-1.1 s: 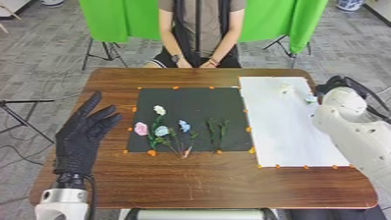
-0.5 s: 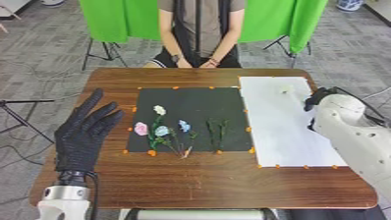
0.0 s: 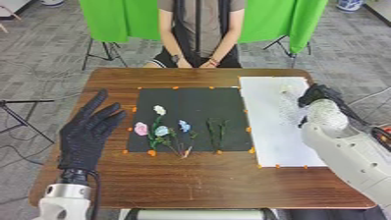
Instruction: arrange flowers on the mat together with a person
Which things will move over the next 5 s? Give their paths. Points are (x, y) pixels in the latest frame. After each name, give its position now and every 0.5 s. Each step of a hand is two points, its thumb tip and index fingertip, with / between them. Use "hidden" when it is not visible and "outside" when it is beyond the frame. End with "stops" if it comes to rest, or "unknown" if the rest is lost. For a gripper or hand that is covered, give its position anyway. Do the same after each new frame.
light blue flower head: hidden hidden hidden (222, 100) (220, 109) (218, 118) stops
white flower head: (285, 90) (285, 90) hidden (285, 90) (285, 90) (285, 90) (285, 90) (285, 90) (285, 90) (285, 90) (256, 111)
left robot hand: (125, 113)/(119, 105) (120, 115)/(114, 108) (119, 119)/(113, 111) (119, 120)/(113, 112) (120, 121)/(114, 112) (121, 122)/(116, 112) (122, 122)/(116, 112) (119, 121)/(113, 111) (121, 122)/(115, 113) (122, 123)/(116, 114) (123, 124)/(117, 115)
right robot hand: (302, 106)/(299, 101) (301, 108)/(299, 103) (279, 100)/(274, 94) (225, 104)/(219, 98) (222, 111)/(215, 106) (219, 118)/(212, 114) (241, 112)/(230, 96) (238, 120)/(240, 106) (236, 121)/(243, 108) (238, 116)/(245, 104) (239, 116)/(246, 104)
human hand on the left: (191, 67)/(190, 71) (191, 67)/(190, 71) (191, 67)/(190, 71) (191, 67)/(190, 71) (191, 67)/(190, 71) (191, 67)/(190, 71) (191, 67)/(190, 71) (191, 65)/(190, 69) (224, 63)/(225, 68) (269, 80)/(274, 85) (249, 86)/(254, 94)

